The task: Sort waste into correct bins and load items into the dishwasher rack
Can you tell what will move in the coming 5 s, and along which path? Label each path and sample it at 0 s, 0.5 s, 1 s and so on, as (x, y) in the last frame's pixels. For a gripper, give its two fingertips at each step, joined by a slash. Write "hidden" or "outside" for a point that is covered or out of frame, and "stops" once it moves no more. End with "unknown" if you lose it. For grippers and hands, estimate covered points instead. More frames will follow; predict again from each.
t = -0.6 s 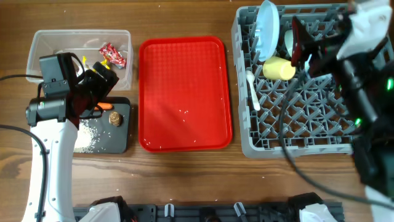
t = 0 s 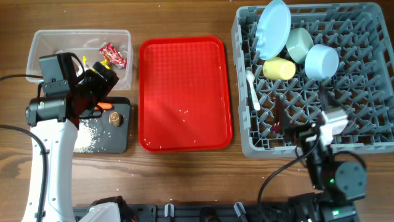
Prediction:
robot's left gripper: (93, 99)/(113, 74) (93, 99)/(113, 74) (93, 99)/(113, 74) (93, 99)/(113, 74) (93, 99)/(113, 74) (93, 99)/(113, 74) (77, 100)/(99, 74) (86, 103)/(111, 82) (101, 116)/(123, 101) (106, 121)/(127, 109) (110, 124)/(132, 114)
robot's right gripper: (277, 97)/(317, 86) (280, 111)/(313, 106) (277, 115)/(309, 111) stops

